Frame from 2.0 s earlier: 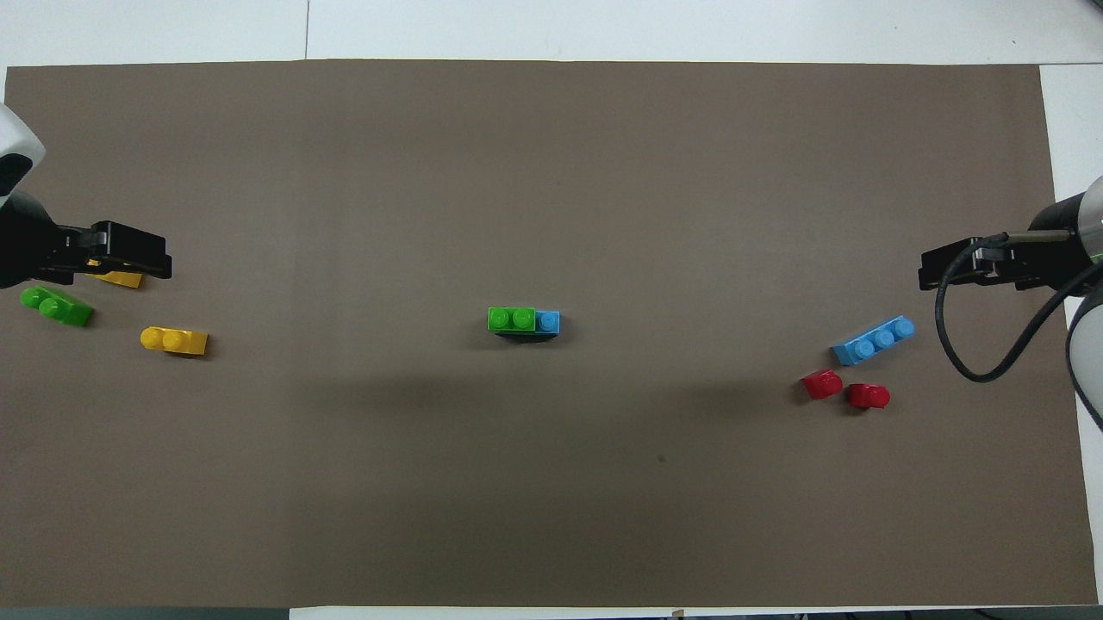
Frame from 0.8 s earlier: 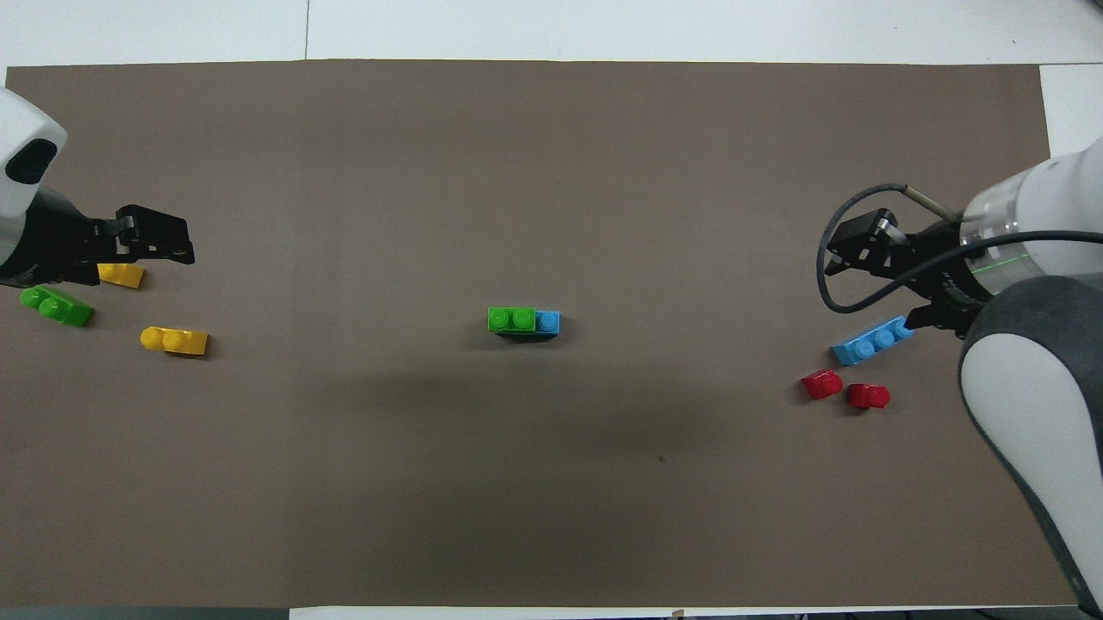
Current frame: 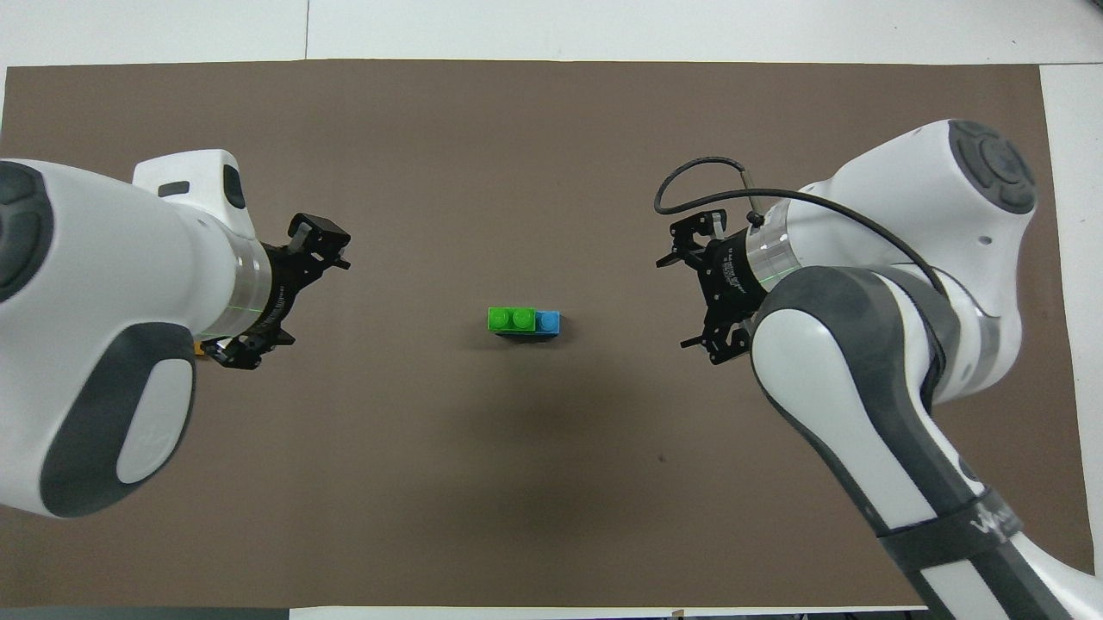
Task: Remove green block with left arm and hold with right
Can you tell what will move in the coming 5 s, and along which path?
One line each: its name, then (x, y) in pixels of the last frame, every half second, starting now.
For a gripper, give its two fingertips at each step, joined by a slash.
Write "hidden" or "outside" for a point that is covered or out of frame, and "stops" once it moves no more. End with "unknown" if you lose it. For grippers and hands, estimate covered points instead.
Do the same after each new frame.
robot's left gripper: (332, 260)/(280, 328) (431, 276)/(415, 354) (482, 277)/(483, 347) (479, 268)/(484, 336) (477, 277)/(485, 342) (485, 283)/(495, 347) (495, 291)/(504, 354) (497, 289)/(506, 352) (497, 290)/(505, 346) (499, 304)/(502, 327) (497, 301)/(500, 324)
robot's right gripper: (692, 339)/(668, 266) (619, 341)/(609, 271) (591, 348)/(585, 281) (568, 348)/(565, 284) (559, 346)/(558, 285) (550, 350)/(550, 290) (546, 340)/(546, 299) (545, 327)/(545, 305) stops

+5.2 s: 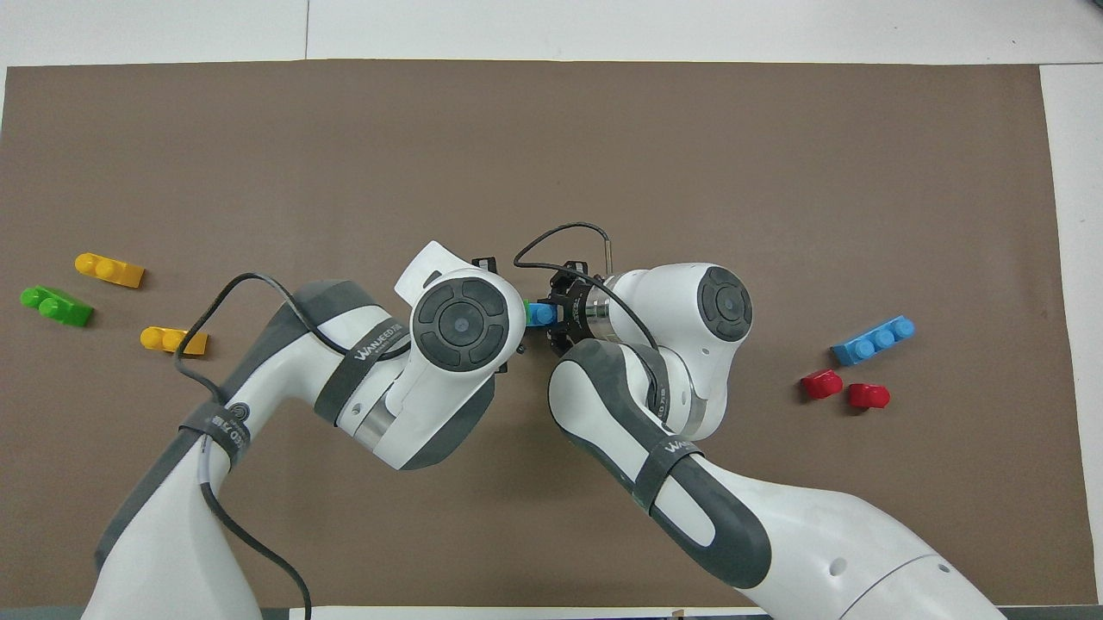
green block: (503, 312) (447, 296) (344, 267) (222, 254) (206, 243) (224, 241) (233, 240) stops
long blue block: (522, 315) (526, 309) (661, 267) (773, 277) (798, 278) (797, 283) (794, 289) stops
robot's left gripper: (490, 298)/(493, 322) (430, 280)/(432, 306) (327, 249)/(324, 275) (217, 233)/(208, 257) (201, 220)/(190, 241) (221, 221)/(210, 241) (228, 220)/(217, 238) (233, 207)/(206, 248) (221, 188)/(186, 239) (193, 184)/(143, 234) (165, 205)/(87, 239)
robot's right gripper: (544, 325)/(543, 303) (547, 320)/(546, 297) (683, 276)/(678, 253) (789, 283)/(782, 262) (816, 285)/(809, 264) (814, 289)/(807, 268) (813, 299)/(804, 266) (822, 294)/(806, 234) (854, 280)/(821, 217) (962, 276)/(885, 243) (1007, 271)/(919, 262)

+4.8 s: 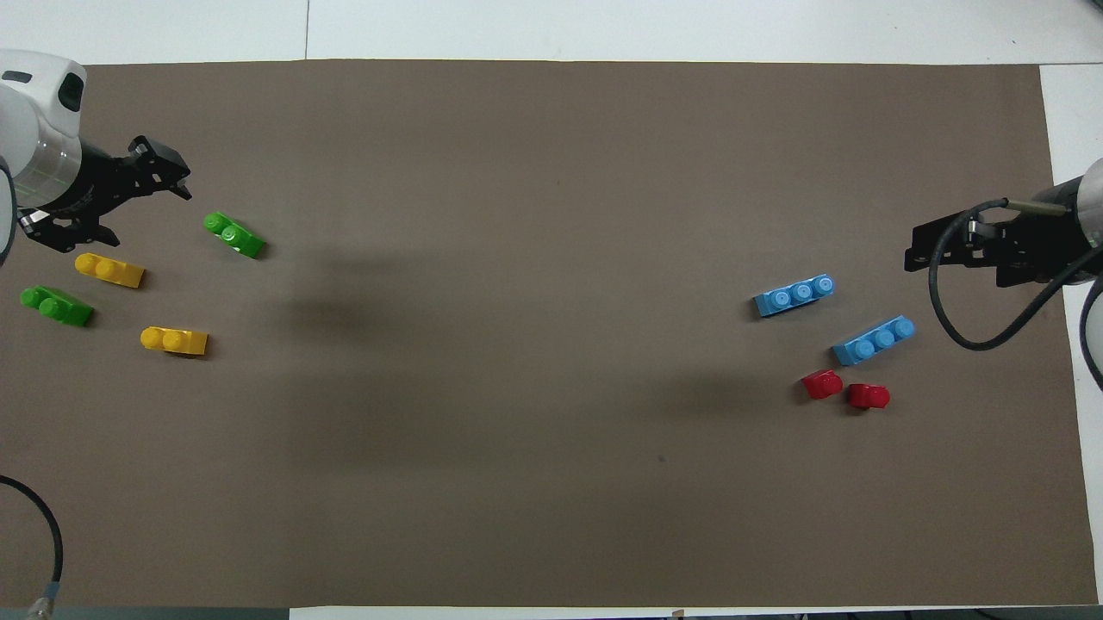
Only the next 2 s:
robot's left gripper: (177, 191)/(109, 234) (135, 237)/(42, 255) (126, 267)/(28, 279) (134, 270)/(37, 282) (135, 272)/(39, 282)
robot's right gripper: (998, 275)/(912, 261) (1009, 271)/(921, 261) (1023, 270)/(933, 261) stops

